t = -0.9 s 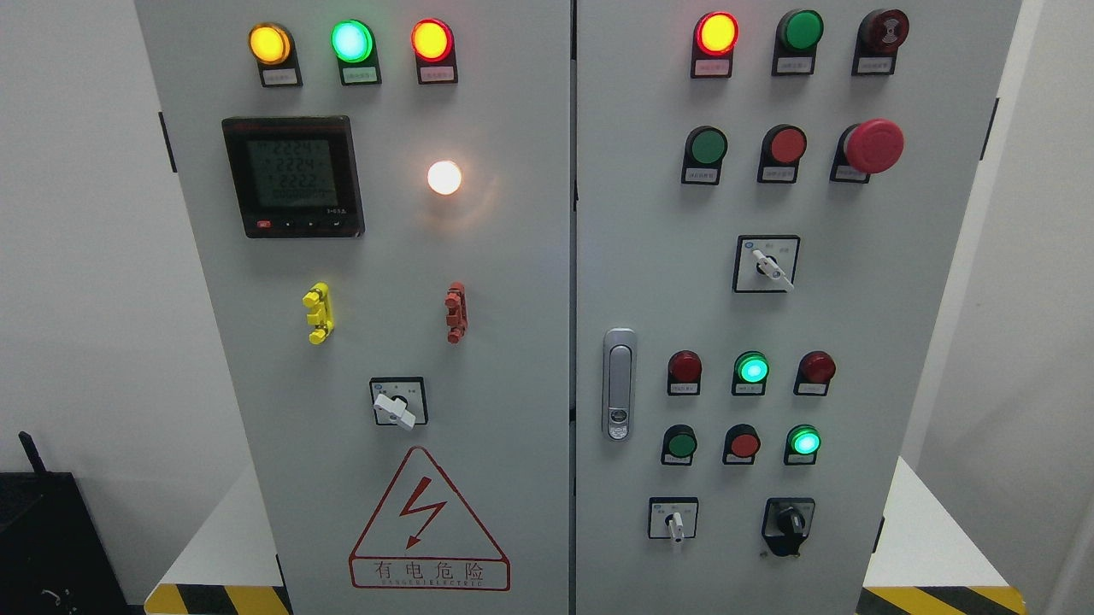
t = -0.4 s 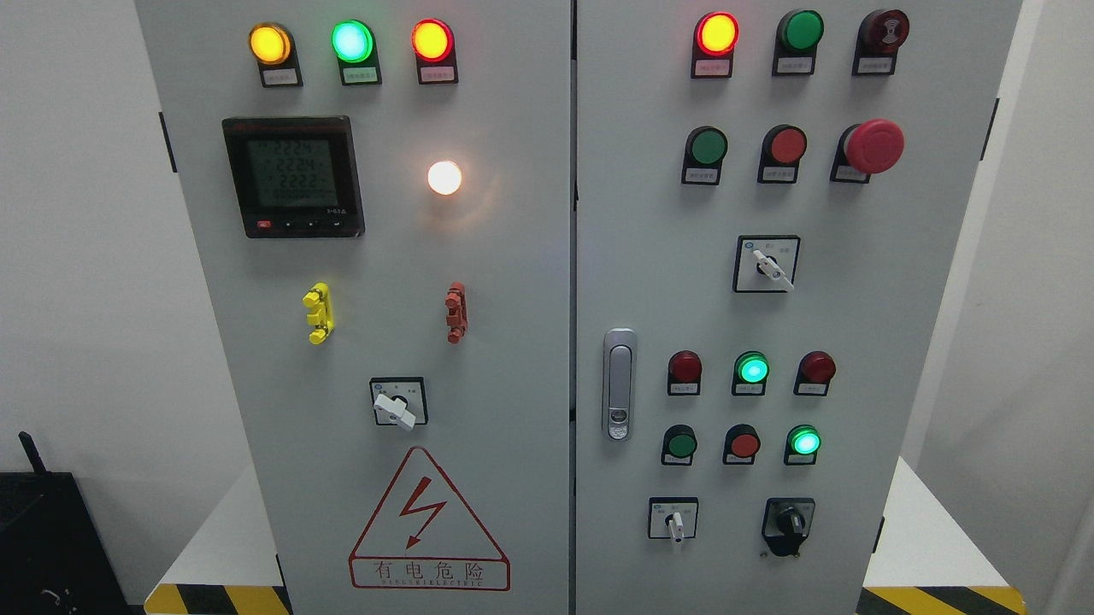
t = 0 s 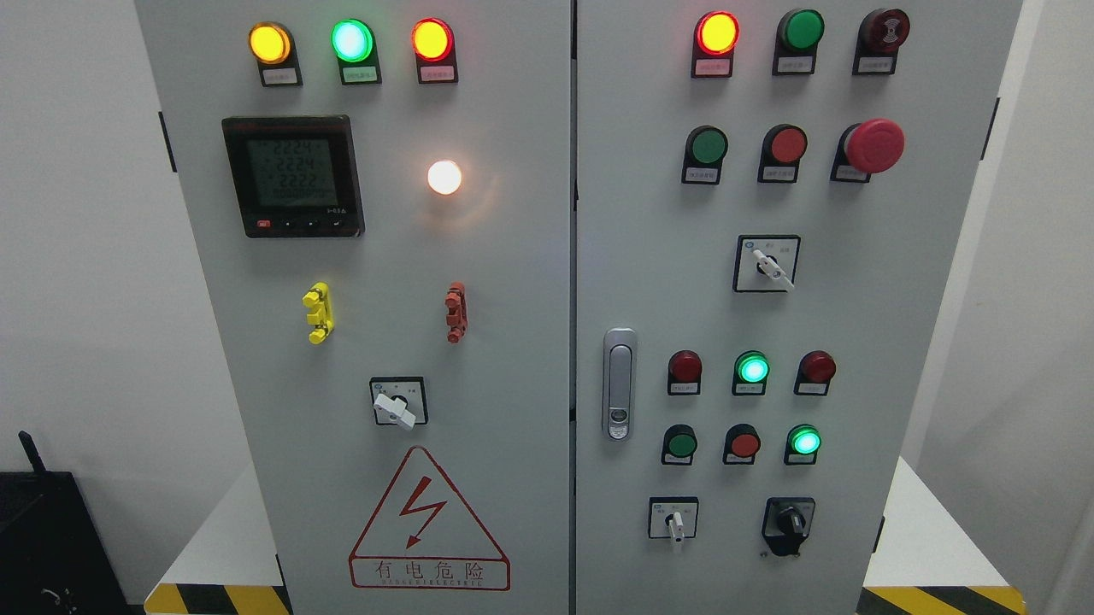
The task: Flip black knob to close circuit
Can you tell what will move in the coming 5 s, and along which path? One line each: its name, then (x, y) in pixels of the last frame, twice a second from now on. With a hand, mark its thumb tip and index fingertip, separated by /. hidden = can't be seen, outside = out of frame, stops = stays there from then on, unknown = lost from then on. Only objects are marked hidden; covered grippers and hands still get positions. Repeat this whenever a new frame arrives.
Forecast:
right robot hand: outside outside outside outside outside outside (791, 581)/(877, 553) (772, 571)/(854, 545) (763, 559)/(841, 535) (766, 548)/(844, 526) (775, 545)/(853, 521)

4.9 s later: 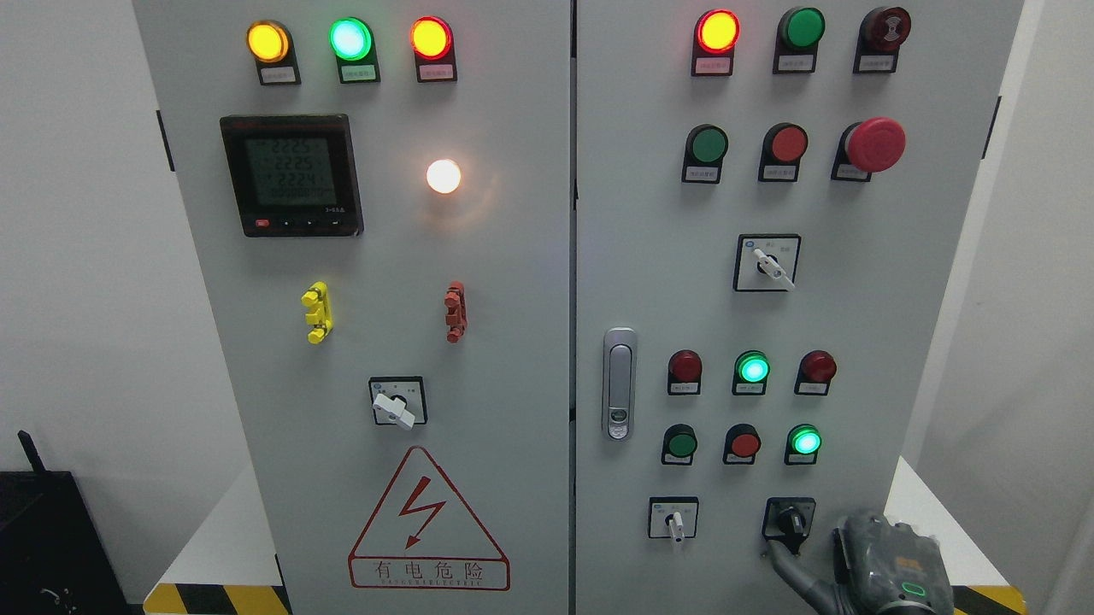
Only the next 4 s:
right robot hand: (773, 545)/(851, 521) (782, 546)/(862, 522) (795, 548)/(877, 523) (798, 548)/(880, 526) (778, 562)/(862, 544) (771, 586)/(832, 579) outside outside outside

